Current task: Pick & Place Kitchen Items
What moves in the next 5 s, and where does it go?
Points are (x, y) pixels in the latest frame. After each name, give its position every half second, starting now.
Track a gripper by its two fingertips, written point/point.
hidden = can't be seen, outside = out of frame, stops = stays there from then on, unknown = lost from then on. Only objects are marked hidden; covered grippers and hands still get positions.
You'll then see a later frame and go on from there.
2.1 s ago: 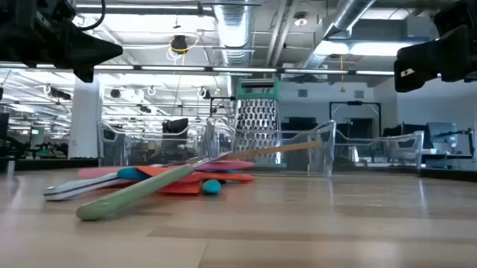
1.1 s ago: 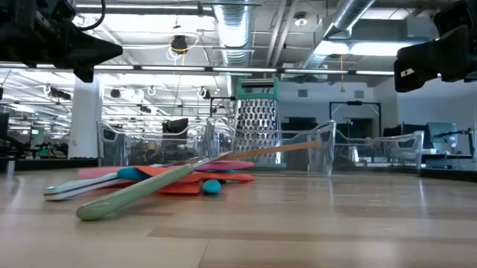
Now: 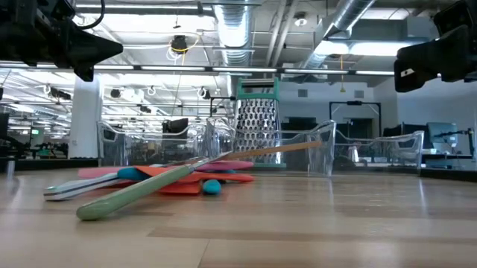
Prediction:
robot's left gripper: (123, 49)/(123, 49) (123, 48)/(123, 48) (123, 48)/(123, 48) (123, 47)/(123, 47) (122, 23)/(122, 23) outside outside outside outside (235, 75)/(235, 75) (262, 76)/(262, 76)

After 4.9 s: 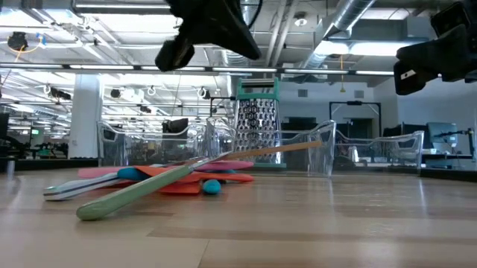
robot's left gripper: (258, 62)/(259, 61) (299, 85)/(299, 84) (231, 90)/(231, 90) (222, 119)/(222, 118) (229, 97)/(229, 97) (169, 56)/(169, 56) outside (256, 56)/(257, 56) (150, 127)/(150, 127) (124, 149)/(141, 149) (143, 151)/(184, 148)

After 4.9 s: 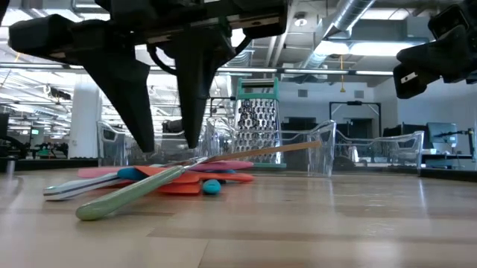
green-handled knife: (150, 185) (150, 185) (150, 185) (150, 185) (151, 185) (156, 128) hidden hidden hidden (133, 83) (135, 114)
robot's left gripper: (150, 149)/(189, 145) (138, 162)/(177, 161) (151, 199)/(188, 197) (154, 203)/(176, 202) (162, 201)/(167, 201) (169, 137)/(174, 136) (220, 29)/(224, 27) outside (176, 35)/(177, 35) (148, 84)/(148, 84) (145, 122)/(145, 122)
robot's right gripper: (398, 57)/(398, 57) (398, 57)/(398, 57) (398, 57)/(398, 57) (398, 57)/(398, 57) (398, 57)/(398, 57) (398, 57)/(398, 57) (398, 57)/(398, 57) (398, 57)/(398, 57) (387, 61)/(387, 61) (376, 65)/(376, 65) (371, 67)/(371, 67)

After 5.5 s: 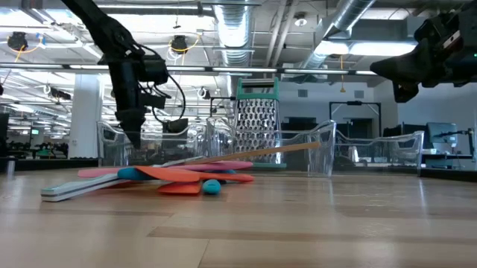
green-handled knife: (137, 145) (142, 158) (143, 163) stops
robot's left gripper: (138, 147)/(138, 147) (143, 158)/(143, 158) (141, 161)/(141, 161) (142, 160)/(143, 161) (153, 128)/(154, 129) (161, 61)/(161, 61) (188, 14)/(188, 14) outside outside outside (208, 39)/(208, 39)

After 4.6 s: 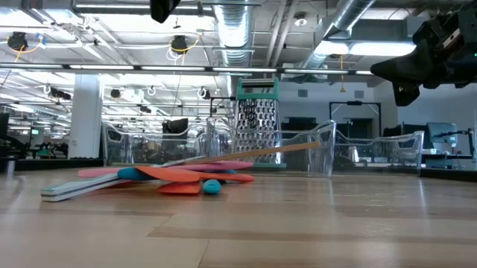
robot's left gripper: outside (196, 49)/(197, 49) outside outside (217, 43)/(217, 42) (146, 87)/(146, 87) (99, 126)/(99, 126) (93, 132)/(93, 132) (128, 109)/(130, 108) (140, 119)/(155, 112) (110, 138)/(135, 131)
robot's right gripper: (371, 70)/(371, 70) (371, 71)/(371, 71) (371, 71)/(371, 71) (371, 71)/(371, 71) (371, 71)/(371, 71) (371, 71)/(371, 71) (368, 89)/(368, 89) (367, 91)/(367, 91) stops

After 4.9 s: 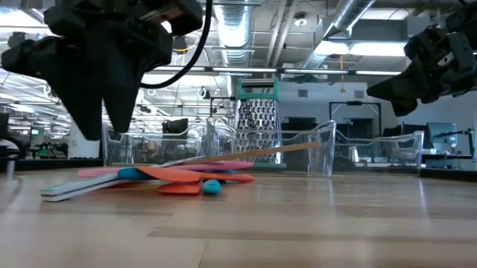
white-handled knife: (116, 179) (113, 178) (109, 178) (106, 178) (106, 178) (105, 177) (124, 119) (146, 82) (168, 54) (161, 69) (149, 89)
robot's left gripper: (104, 138)/(128, 132) (90, 168)/(115, 164) (91, 192)/(117, 187) (94, 194)/(107, 192) (99, 190)/(100, 190) (99, 186)/(100, 185) (127, 130)/(128, 129) (171, 49)/(172, 48) (166, 60)/(166, 60) (145, 78)/(145, 78) (134, 96)/(134, 97)

